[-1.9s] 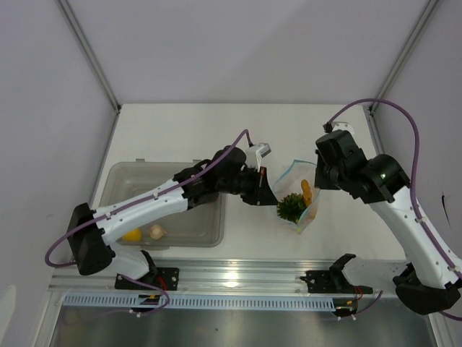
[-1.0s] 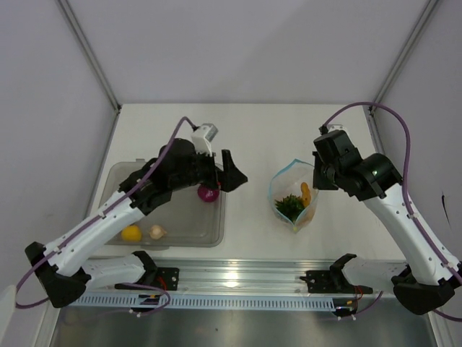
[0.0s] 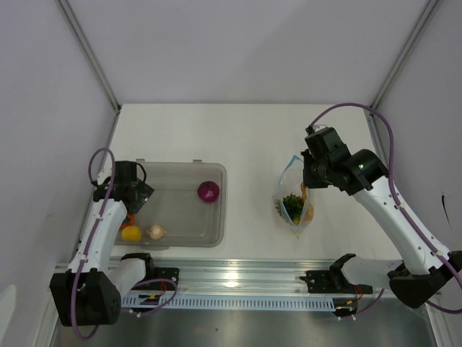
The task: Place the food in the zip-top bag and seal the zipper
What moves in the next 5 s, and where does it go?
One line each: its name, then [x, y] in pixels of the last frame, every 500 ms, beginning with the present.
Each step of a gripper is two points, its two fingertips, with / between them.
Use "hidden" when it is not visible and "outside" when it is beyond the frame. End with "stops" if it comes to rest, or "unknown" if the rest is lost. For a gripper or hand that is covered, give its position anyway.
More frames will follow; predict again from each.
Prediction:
clear zip-top bag with blue zipper: [295, 198] [296, 200] [295, 200] [294, 200] [294, 200] [294, 200] [292, 199] [291, 197] [285, 195] [280, 195] [278, 194]
toy pineapple with green leaves: [296, 208] [297, 208] [296, 207] [295, 207] [294, 207] [294, 207] [292, 206] [291, 206] [287, 207] [283, 208] [282, 208]
golden-orange lumpy food piece: [305, 194] [305, 197] [305, 197] [305, 197] [304, 197] [304, 197] [304, 196] [302, 194] [297, 193] [292, 193] [292, 192]
small orange pumpkin: [125, 218] [125, 218] [123, 218] [124, 218] [124, 217] [125, 215] [147, 192] [187, 165] [235, 177] [260, 183] [271, 186]
robot's left gripper: [129, 217]/[145, 197] [129, 224]/[144, 203] [115, 232]/[124, 209] [115, 229]/[121, 207] [116, 229]/[123, 206] [117, 222]/[120, 208] [127, 199]/[134, 182] [185, 168]/[197, 161] [240, 166]/[253, 165] [258, 181]/[272, 181] [262, 184]/[278, 184]
robot's right gripper: [306, 181]/[306, 181] [304, 185]/[304, 185] [301, 183]/[301, 183] [297, 184]/[297, 184] [297, 184]/[297, 184] [296, 185]/[296, 185] [295, 185]/[295, 185] [290, 182]/[290, 182] [292, 172]/[292, 172] stops

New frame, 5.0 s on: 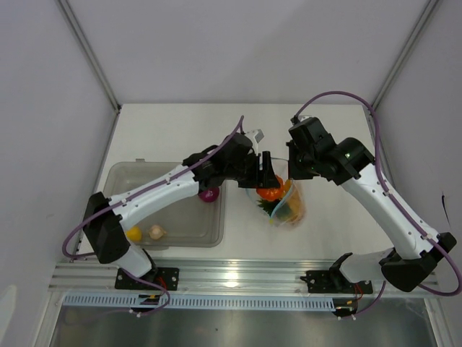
golden-orange lumpy food piece: [291, 192] [300, 194] [301, 194] [298, 195] [296, 196] [294, 194] [294, 194] [296, 197] [300, 201] stops
small orange pumpkin: [270, 187] [278, 173] [280, 178] [280, 183] [280, 184] [279, 184] [280, 184] [283, 184] stops
purple onion: [209, 192] [209, 192] [209, 192] [209, 192] [209, 192] [209, 191] [210, 187] [210, 187] [209, 187] [203, 183] [226, 180]
robot's left gripper: [263, 185]/[279, 186] [269, 170]/[286, 169] [254, 178]/[280, 175] [227, 172]/[251, 171] [189, 182]/[213, 175] [197, 196]/[217, 187] [201, 195]/[219, 184] [200, 194]/[218, 183] [203, 191]/[216, 183] [197, 188]/[210, 180] [220, 180]/[234, 179]

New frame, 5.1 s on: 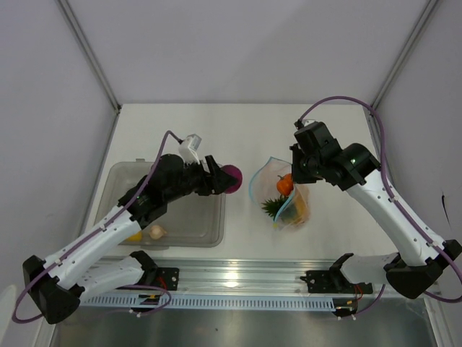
purple onion: [229, 179] [260, 181] [270, 184] [273, 187] stops
yellow lemon: [131, 233] [131, 233] [131, 233] [131, 233] [131, 233] [131, 233] [132, 234] [133, 235] [134, 232] [134, 228] [148, 196]
robot's left gripper: [223, 180]/[236, 179] [254, 181]/[269, 183] [263, 181]/[280, 184] [258, 178]/[283, 181] [219, 168]/[243, 167] [148, 189]/[170, 173] [121, 230]/[135, 208] [122, 242]/[131, 219] [130, 244]/[138, 222] [131, 236]/[136, 222] [138, 201]/[146, 186]

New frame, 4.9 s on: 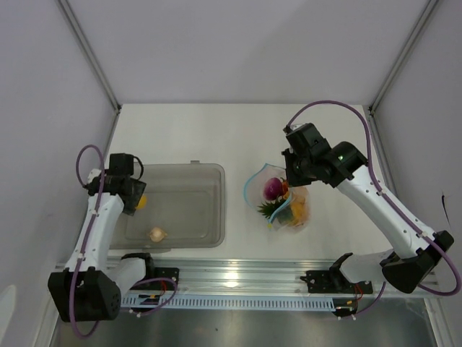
yellow lemon: [137, 201] [184, 180] [241, 181] [263, 188] [272, 192] [270, 194] [261, 200] stops
robot's left gripper: [133, 208]/[140, 193] [181, 182]/[192, 171] [243, 182]/[252, 180] [269, 187]/[281, 185] [257, 179]/[277, 177] [210, 173]/[231, 170] [155, 202]/[175, 185] [144, 232]/[158, 209] [148, 243]/[161, 222] [153, 238]/[162, 224] [155, 234]/[161, 225]

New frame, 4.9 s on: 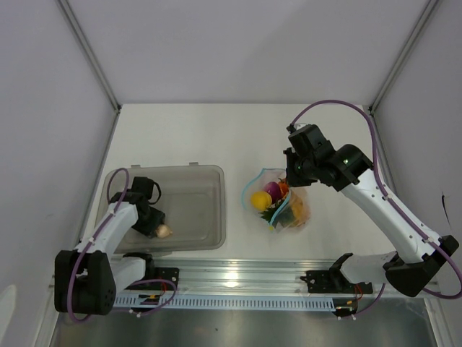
beige garlic bulb: [163, 231] [164, 232] [164, 233] [165, 232] [169, 226] [173, 217] [211, 194] [253, 186] [270, 193] [274, 200] [275, 201]
robot's left gripper: [155, 234]/[161, 225] [152, 217]/[158, 206] [151, 231]/[163, 212] [158, 237]/[169, 221] [165, 232]/[171, 224] [166, 225]/[170, 219] [203, 188]/[208, 184] [255, 180]/[261, 177] [265, 184]/[282, 178] [247, 181]/[271, 176] [237, 183]/[256, 185]

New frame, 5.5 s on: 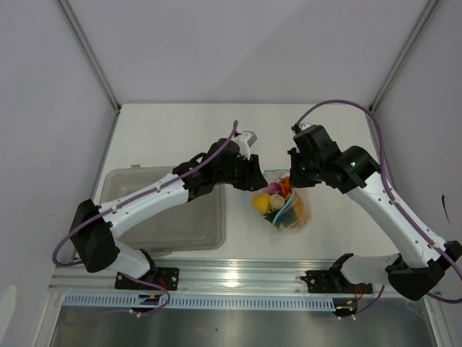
clear zip-top bag with blue zipper: [277, 200] [260, 201] [252, 201] [251, 200] [250, 197] [251, 196] [257, 196] [258, 194] stops
toy pineapple with green leaves: [284, 216] [265, 216] [252, 217] [249, 219] [249, 218] [254, 215] [268, 210] [272, 207] stops
golden-orange lumpy food piece: [298, 207] [274, 205] [262, 202] [263, 200] [262, 198] [261, 193] [264, 187] [265, 185] stops
small orange pumpkin: [284, 187] [256, 189] [242, 191] [244, 192] [244, 192] hidden hidden hidden hidden hidden hidden
purple onion: [274, 192] [251, 195] [236, 199] [234, 199] [234, 196] [236, 197] [243, 207] [247, 211] [249, 213] stops
yellow lemon: [262, 202] [250, 208] [245, 210] [245, 207] [244, 204] [247, 203] [255, 205] [257, 203] [258, 199] stops
beige garlic bulb: [276, 202] [262, 200] [253, 198] [252, 195] [251, 192] stops
robot's left gripper: [259, 182]/[267, 184] [257, 189]/[257, 189] [236, 183]/[236, 183] [242, 172]/[242, 172] [243, 171]/[243, 171] [245, 171]/[245, 171] [234, 189]/[234, 189] [231, 189]/[231, 189] [231, 188]/[231, 188] [233, 188]/[233, 188] [234, 190]/[234, 190]
robot's right gripper: [290, 181]/[290, 181] [286, 181]/[286, 181] [272, 180]/[291, 176] [275, 213]/[289, 208] [266, 227]/[274, 223] [279, 212]/[279, 212] [286, 190]/[286, 190] [281, 185]/[291, 183] [279, 191]/[300, 186] [281, 198]/[293, 193] [281, 189]/[285, 188]

